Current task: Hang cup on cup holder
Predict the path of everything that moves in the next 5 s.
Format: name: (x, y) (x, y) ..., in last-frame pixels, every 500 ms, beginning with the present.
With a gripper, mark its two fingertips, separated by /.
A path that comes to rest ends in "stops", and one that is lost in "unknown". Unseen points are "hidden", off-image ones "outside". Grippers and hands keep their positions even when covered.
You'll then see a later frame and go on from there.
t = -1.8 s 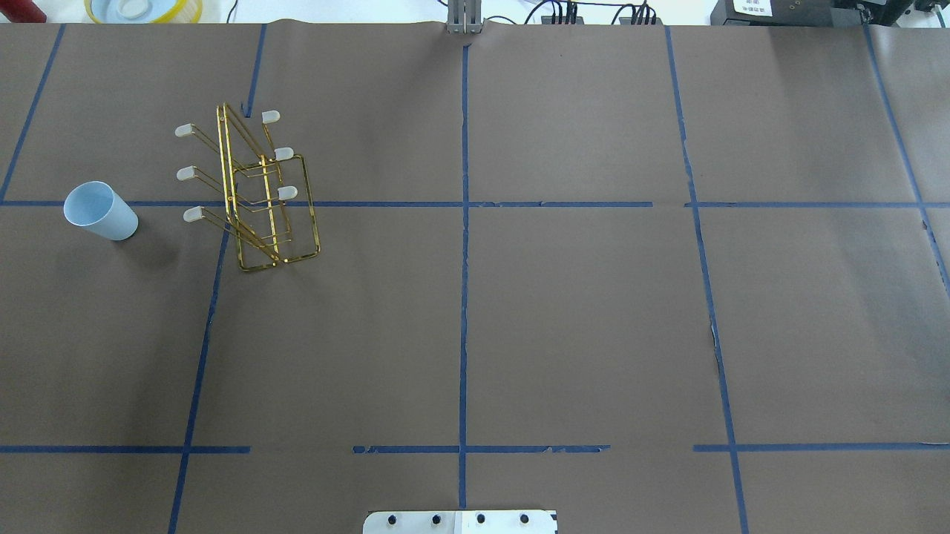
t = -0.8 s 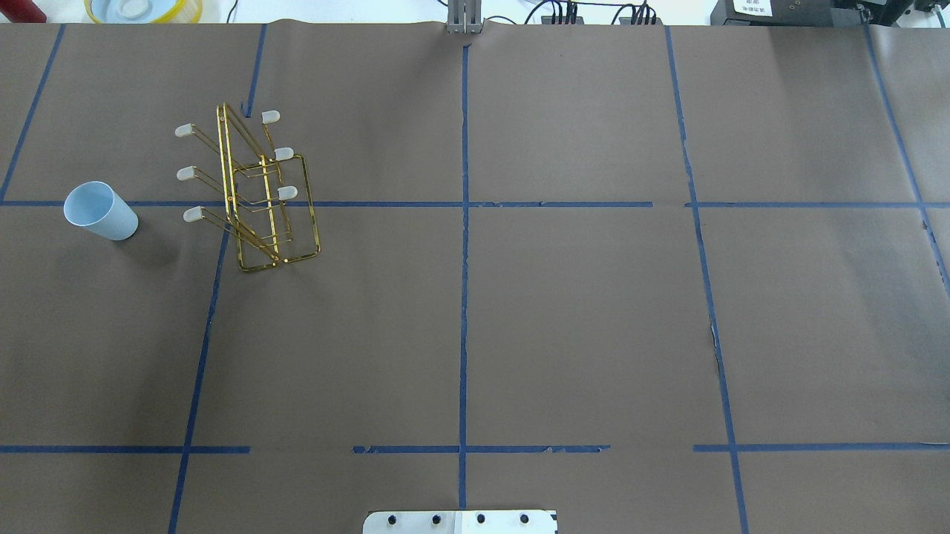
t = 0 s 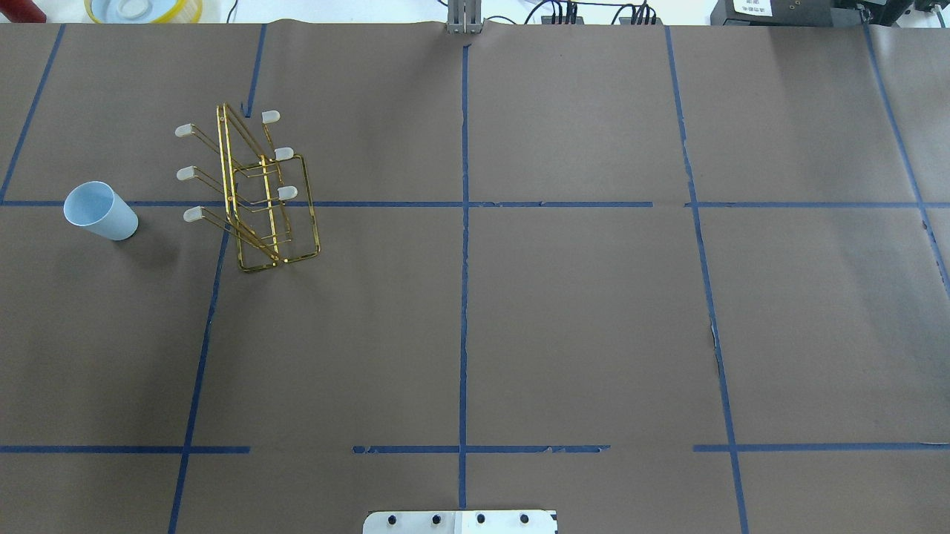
robot's left gripper: outside outside outside outside outside outside/(34, 130) outside/(61, 162) outside/(59, 172) (1, 191)/(61, 189) (22, 213)/(80, 211) (49, 220)/(106, 219)

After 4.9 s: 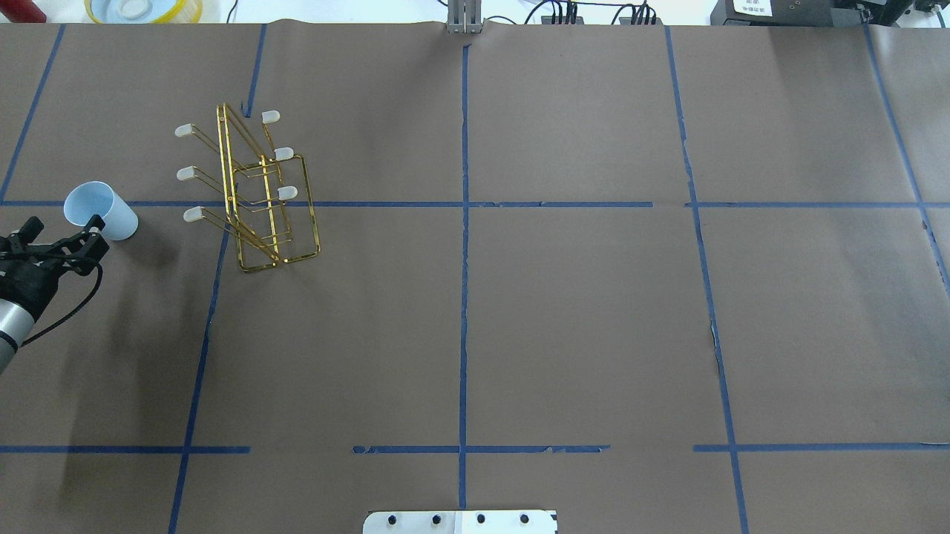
light blue cup: (101, 211) (101, 211) (101, 211) (101, 211) (101, 210) (101, 207) (101, 204) (101, 201) (103, 199) (102, 190) (87, 172)
robot's left gripper: (43, 219)/(100, 219) (62, 220)/(118, 219) (75, 222)/(130, 222) (79, 224)/(134, 224) (78, 220)/(132, 220) (87, 212)/(140, 212) (90, 205)/(143, 204) (97, 205)/(146, 204) (102, 206)/(147, 205) (108, 198)/(145, 197) (96, 179)/(135, 179)

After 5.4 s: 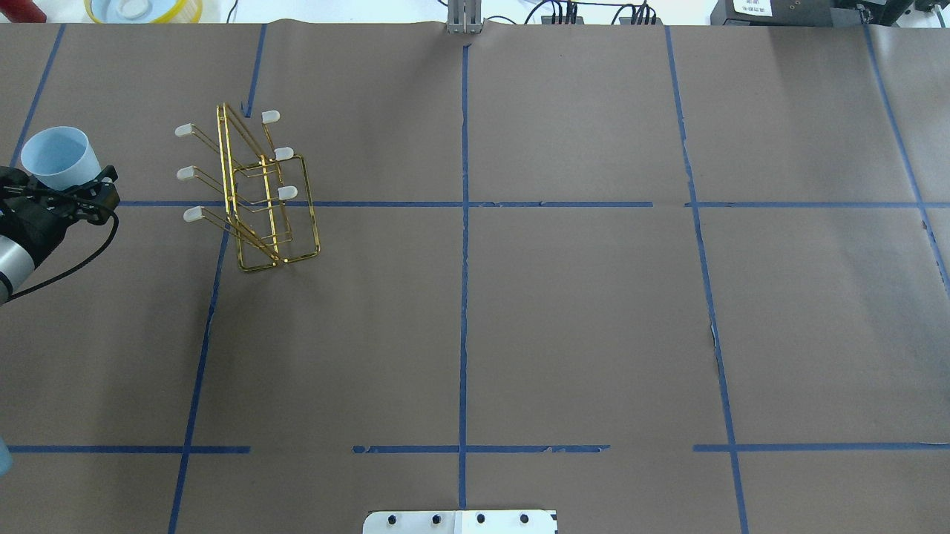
light blue cup: (62, 160) (64, 149) (65, 146) (60, 150) (56, 159) (54, 163) (87, 187) (119, 200) (149, 206) (162, 213) (179, 219)
robot's left gripper: (69, 165)/(114, 171) (58, 149)/(110, 166) (38, 139)/(91, 168) (16, 113)/(57, 150) (21, 113)/(36, 147) (34, 116)/(22, 142) (77, 149)/(54, 169) (120, 166)/(94, 181) (147, 173)/(120, 187) (160, 182)/(133, 195) (179, 189)/(152, 201)

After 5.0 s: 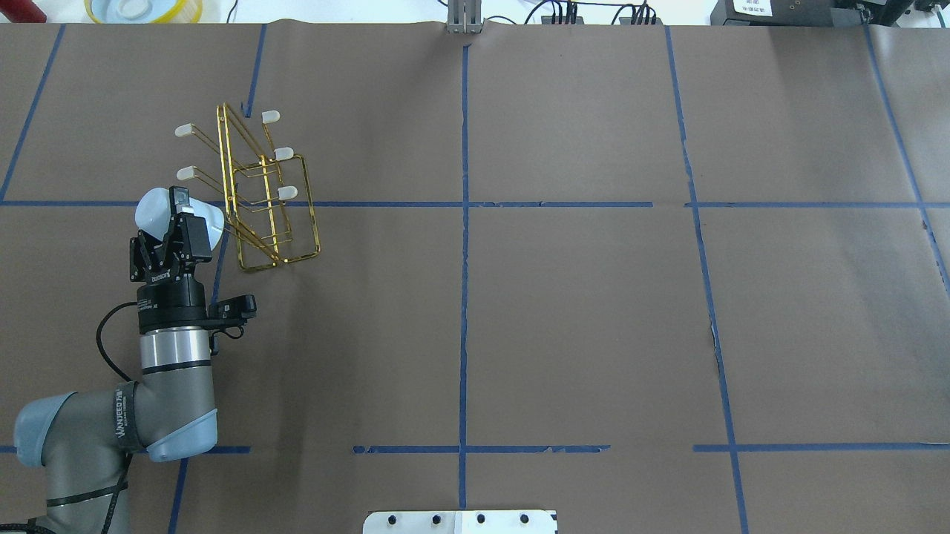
light blue cup: (180, 220) (189, 224) (201, 229) stops
robot's left gripper: (179, 189)/(152, 201) (191, 195)/(164, 207) (199, 200)/(168, 213) (200, 201)/(163, 217) (167, 187)/(136, 206) (87, 180)/(91, 205) (43, 176)/(96, 204) (65, 191)/(141, 218) (89, 184)/(161, 210) (95, 176)/(157, 197) (71, 179)/(126, 200)

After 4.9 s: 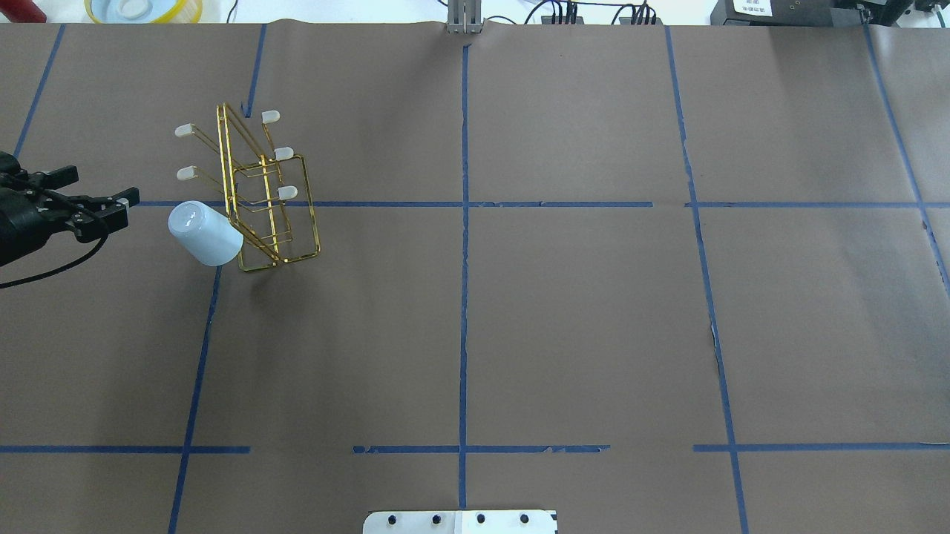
robot's left gripper: (79, 174)/(136, 196) (36, 196)/(89, 216) outside/(4, 201) outside outside outside outside outside outside outside outside

